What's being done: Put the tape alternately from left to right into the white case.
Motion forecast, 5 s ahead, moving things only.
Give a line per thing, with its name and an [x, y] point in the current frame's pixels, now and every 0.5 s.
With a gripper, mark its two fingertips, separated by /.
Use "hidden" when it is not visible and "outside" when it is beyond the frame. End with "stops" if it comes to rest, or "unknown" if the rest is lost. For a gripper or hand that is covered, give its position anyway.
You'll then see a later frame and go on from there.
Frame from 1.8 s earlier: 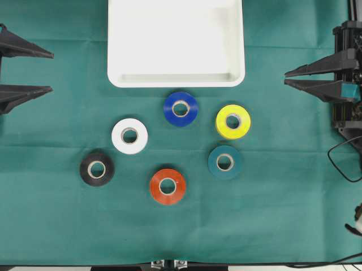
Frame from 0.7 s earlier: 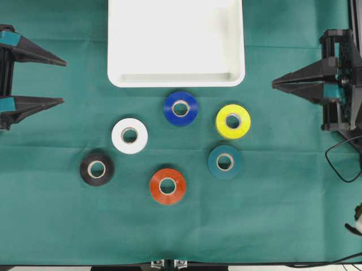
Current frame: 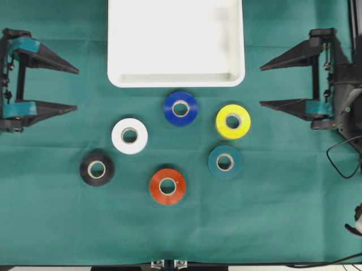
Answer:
yellow tape roll: [233, 121] [233, 121] [233, 121] [233, 121] [233, 121] [233, 121] [233, 121] [233, 121] [232, 121] [230, 118] [226, 117]
robot's left gripper: [77, 69]/[74, 110] [89, 80]/[88, 117] [95, 85]/[95, 120] [95, 85]/[95, 120] [94, 86]/[95, 120] [97, 85]/[98, 120] [98, 87]/[100, 121] [97, 88]/[99, 121] stops
robot's right gripper: [265, 106]/[264, 65] [243, 112]/[243, 74] [231, 116]/[232, 79] [227, 120]/[229, 85] [235, 133]/[235, 99] [249, 142]/[245, 112] [245, 143]/[241, 114] [239, 143]/[235, 116] [239, 142]/[235, 119] [235, 136]/[234, 126] [229, 138]/[228, 128]

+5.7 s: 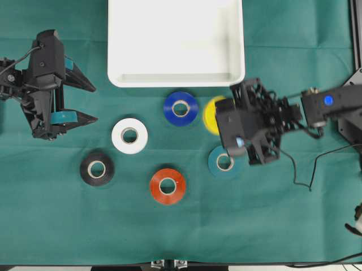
yellow tape roll: [221, 115] [216, 72] [212, 56] stops
robot's left gripper: [96, 88]/[98, 121] [95, 88]/[97, 121] [94, 89]/[96, 122] [93, 89]/[95, 122] [93, 89]/[95, 122] [93, 89]/[95, 122] [93, 89]/[95, 122] [93, 89]/[95, 122] [93, 89]/[95, 122] [92, 96]/[99, 125] [95, 103]/[108, 128]
robot's right gripper: [225, 138]/[223, 127] [214, 86]/[215, 75] [205, 71]/[207, 60] [207, 69]/[209, 59] [210, 69]/[212, 59] [208, 75]/[214, 50] [205, 78]/[210, 52] [206, 108]/[206, 80] [213, 128]/[211, 101] stops

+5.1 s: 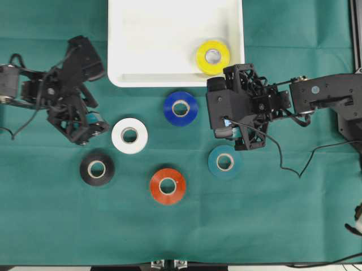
white tape roll: [130, 136] [130, 136] [130, 136] [130, 136] [128, 134] [126, 132] [126, 132] [128, 128] [132, 109] [131, 66] [135, 56]
robot's left gripper: [98, 104]/[112, 129] [106, 109]/[123, 131] [113, 115]/[131, 137] [115, 116]/[133, 138] [118, 116]/[136, 137] [123, 122]/[125, 124] [123, 124]/[125, 126] [120, 122]/[122, 124] [124, 103]/[126, 105] [128, 54]/[129, 57] [136, 45]/[138, 47]

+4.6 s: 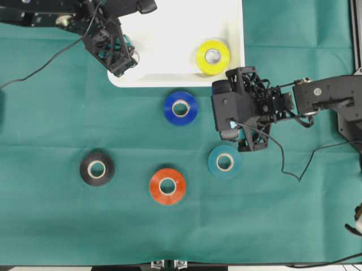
white tape roll: [131, 58] [136, 55] [138, 55] [143, 59] stops
robot's left gripper: [129, 49]/[131, 52] [137, 44]/[138, 47] [139, 44]/[140, 47] [134, 34]/[144, 58] [135, 39]/[143, 63] [134, 70]/[138, 97] [124, 93]/[125, 121] [120, 98]/[119, 125] stops
robot's right gripper: [217, 131]/[215, 104] [216, 132]/[214, 104] [216, 132]/[214, 104] [216, 132]/[214, 104] [216, 132]/[214, 104] [216, 132]/[214, 104] [215, 132]/[213, 105] [213, 133]/[211, 105] [213, 133]/[211, 105] [213, 136]/[210, 108] [200, 163]/[196, 135]

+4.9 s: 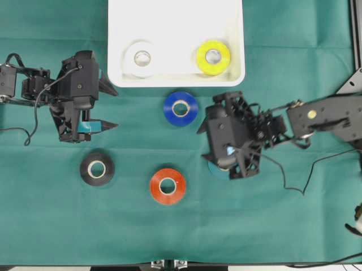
red tape roll: [167, 186] [167, 186] [167, 186] [167, 186] [167, 186] [168, 185] [168, 183] [169, 178] [176, 131] [192, 70] [205, 19]
robot's right gripper: [203, 158]/[200, 130] [177, 175]/[174, 147] [165, 181]/[164, 154] [165, 185]/[165, 159] [166, 186]/[166, 159] [165, 183]/[165, 163] [163, 178]/[163, 167] [162, 173]/[162, 161] [167, 131]/[167, 119] [190, 64]/[193, 52] [203, 10]/[208, 0]

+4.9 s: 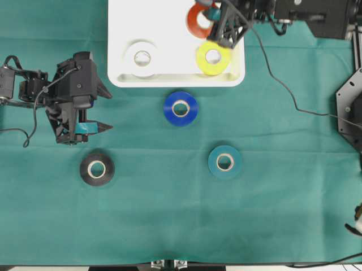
red tape roll: [205, 20] [208, 18] [213, 21] stops
robot's left gripper: [113, 99]/[113, 126] [113, 99]/[113, 126] [113, 99]/[113, 126] [114, 99]/[114, 126] [114, 99]/[114, 126] [114, 99]/[114, 126] [114, 99]/[115, 126] [113, 99]/[113, 126] [113, 99]/[114, 126] [113, 102]/[113, 129] [102, 125]/[104, 151]
robot's right gripper: [203, 14]/[208, 4] [206, 11]/[211, 2] [211, 14]/[217, 5] [209, 21]/outside [210, 19]/outside [203, 36]/[214, 10] [200, 72]/[206, 43] [199, 109]/[200, 80] [204, 123]/[203, 94] stops

